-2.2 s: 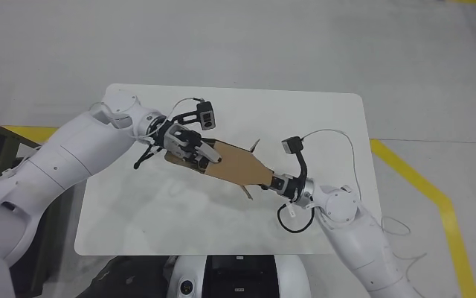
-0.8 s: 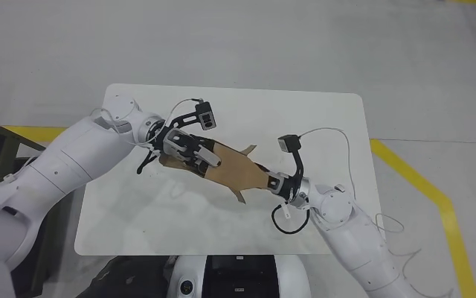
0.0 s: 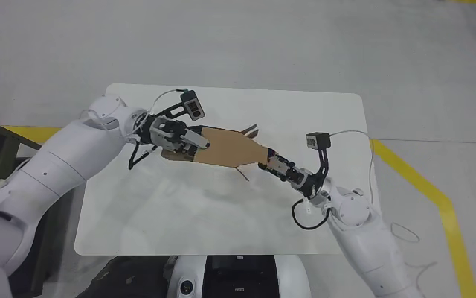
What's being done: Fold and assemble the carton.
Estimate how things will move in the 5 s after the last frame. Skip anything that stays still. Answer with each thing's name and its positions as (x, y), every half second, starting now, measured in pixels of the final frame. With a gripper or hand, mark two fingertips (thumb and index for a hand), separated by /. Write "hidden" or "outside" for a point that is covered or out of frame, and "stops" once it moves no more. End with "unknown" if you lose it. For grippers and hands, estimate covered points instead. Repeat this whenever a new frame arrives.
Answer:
brown cardboard carton: (216, 148) (222, 165) (220, 163) (217, 159) (226, 154) (230, 152) (229, 155) (231, 151) (230, 154) (227, 157) (225, 159)
robot's left gripper: (210, 147)/(210, 147) (221, 163)/(221, 162) (226, 157)/(226, 156) (228, 154)/(228, 153) (228, 150)/(228, 150) (224, 147)/(224, 147) (225, 152)/(225, 151) (225, 152)/(225, 151) (225, 148)/(224, 147) (228, 150)/(228, 149) (233, 151)/(233, 150)
robot's right gripper: (270, 162)/(259, 154) (273, 169)/(263, 159) (252, 179)/(247, 165) (242, 183)/(240, 168) (254, 173)/(248, 160) (280, 166)/(266, 156) (272, 166)/(260, 160) (272, 167)/(260, 161) (274, 163)/(259, 163) (263, 162)/(250, 165) (254, 162)/(242, 166)

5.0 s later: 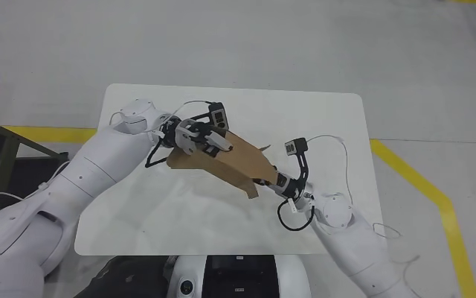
brown cardboard carton: (225, 159) (227, 159) (228, 159) (232, 160) (238, 161) (240, 163) (235, 162) (233, 159) (234, 158) (232, 157) (226, 152)
robot's left gripper: (233, 151)/(233, 150) (234, 149)/(234, 149) (234, 150)/(234, 150) (234, 151)/(233, 151) (232, 165)/(224, 139) (224, 171)/(207, 126) (226, 167)/(216, 130) (234, 159)/(232, 144) (233, 155)/(234, 152) (232, 154)/(232, 154) (228, 149)/(228, 149)
robot's right gripper: (254, 162)/(242, 166) (251, 160)/(236, 166) (246, 155)/(234, 160) (243, 154)/(237, 158) (246, 156)/(241, 159) (248, 159)/(247, 159) (241, 159)/(243, 159) (238, 155)/(241, 156) (238, 155)/(242, 156) (239, 154)/(243, 156) (255, 158)/(253, 160)

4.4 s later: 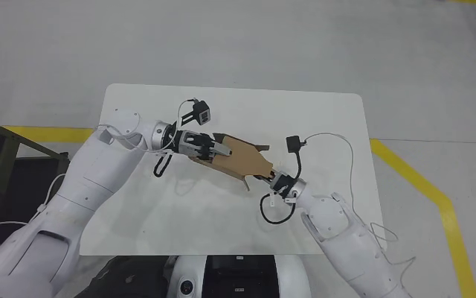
brown cardboard carton: (233, 158) (227, 153) (223, 148) (222, 147) (222, 152) (223, 154) (223, 158) (222, 161) stops
robot's left gripper: (232, 154)/(232, 154) (229, 151)/(229, 151) (221, 142)/(221, 142) (224, 138)/(224, 138) (222, 147)/(222, 147) (223, 148)/(223, 148) (223, 149)/(222, 149) (224, 153)/(223, 153) stops
robot's right gripper: (239, 154)/(242, 156) (250, 158)/(251, 160) (270, 174)/(252, 167) (261, 205)/(228, 189) (268, 180)/(236, 168) (266, 181)/(233, 170) (313, 162)/(270, 149) (295, 157)/(256, 148) (283, 161)/(245, 155) (321, 153)/(275, 142) (304, 146)/(262, 144)

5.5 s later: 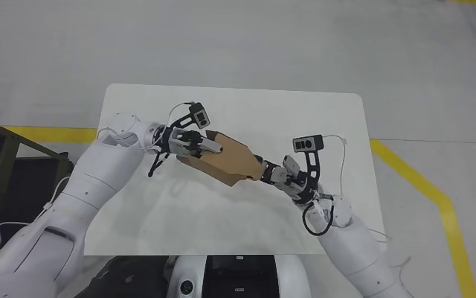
robot's right gripper: (289, 159)/(245, 161) (284, 156)/(241, 158) (283, 155)/(242, 161) (286, 152)/(247, 162) (299, 162)/(252, 170) (285, 173)/(242, 171) (278, 172)/(236, 172) (268, 170)/(229, 171) (277, 175)/(235, 173) (311, 177)/(261, 168) (288, 187)/(246, 176)

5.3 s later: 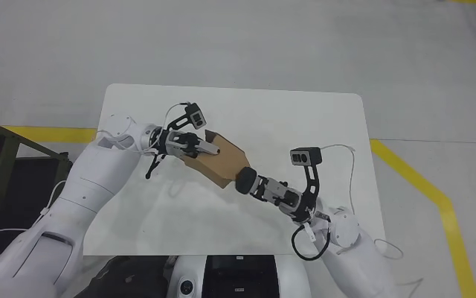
robot's right gripper: (270, 183)/(237, 176) (262, 174)/(233, 173) (264, 175)/(233, 172) (259, 177)/(235, 174) (260, 178)/(233, 174) (258, 174)/(228, 172) (263, 171)/(227, 170) (271, 173)/(236, 170) (279, 178)/(244, 171) (270, 176)/(250, 168) (253, 188)/(248, 168)

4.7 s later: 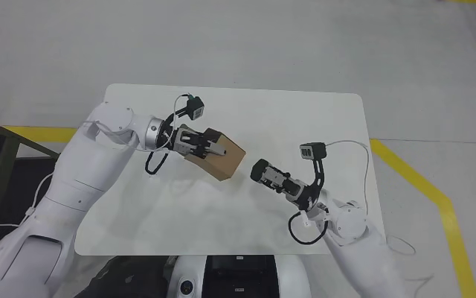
brown cardboard carton: (216, 153) (209, 158) (221, 165) (224, 163) (214, 155) (205, 150) (197, 153) stops
robot's left gripper: (226, 154)/(226, 154) (217, 153)/(217, 152) (232, 162)/(232, 162) (238, 163)/(244, 159) (223, 154)/(239, 134) (206, 151)/(226, 132) (200, 146)/(215, 123) (188, 149)/(201, 126) (184, 149)/(168, 120) (175, 152)/(154, 123) (175, 152)/(154, 123)
robot's right gripper: (266, 172)/(251, 165) (253, 195)/(249, 170) (268, 198)/(263, 166) (271, 198)/(268, 167) (266, 195)/(266, 167) (253, 193)/(254, 168) (251, 195)/(252, 169) (249, 195)/(249, 168) (235, 177)/(238, 152) (212, 178)/(231, 139) (211, 180)/(228, 139)

